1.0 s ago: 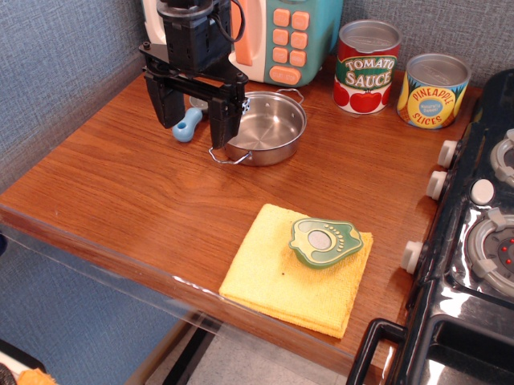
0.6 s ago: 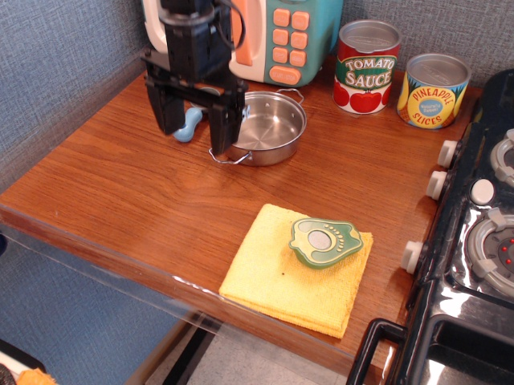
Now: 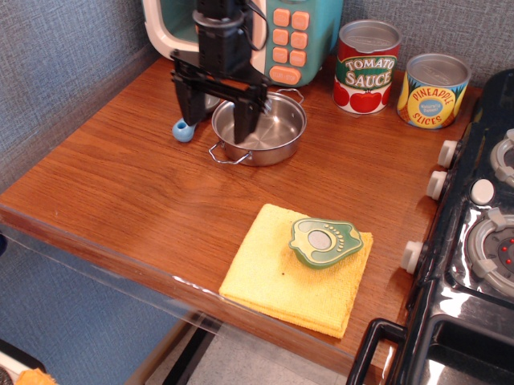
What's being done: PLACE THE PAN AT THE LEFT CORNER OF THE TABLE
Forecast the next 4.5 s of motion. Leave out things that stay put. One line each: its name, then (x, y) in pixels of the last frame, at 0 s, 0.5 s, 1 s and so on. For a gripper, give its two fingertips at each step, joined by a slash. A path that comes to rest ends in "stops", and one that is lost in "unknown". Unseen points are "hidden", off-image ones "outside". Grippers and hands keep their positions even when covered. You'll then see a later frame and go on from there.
small steel pan: (259, 128) (259, 128) (259, 128) (260, 130) (265, 142) (234, 121) (121, 115) (84, 147) (84, 170) (84, 175)
black robot gripper: (193, 122)/(243, 140) (183, 106)/(232, 120) (184, 118)/(232, 129) (200, 133)/(241, 144) (214, 148)/(229, 151) (188, 127)/(198, 130) (70, 126)/(80, 129) (36, 155)/(46, 158) (34, 180)/(46, 184) (7, 147)/(49, 158)

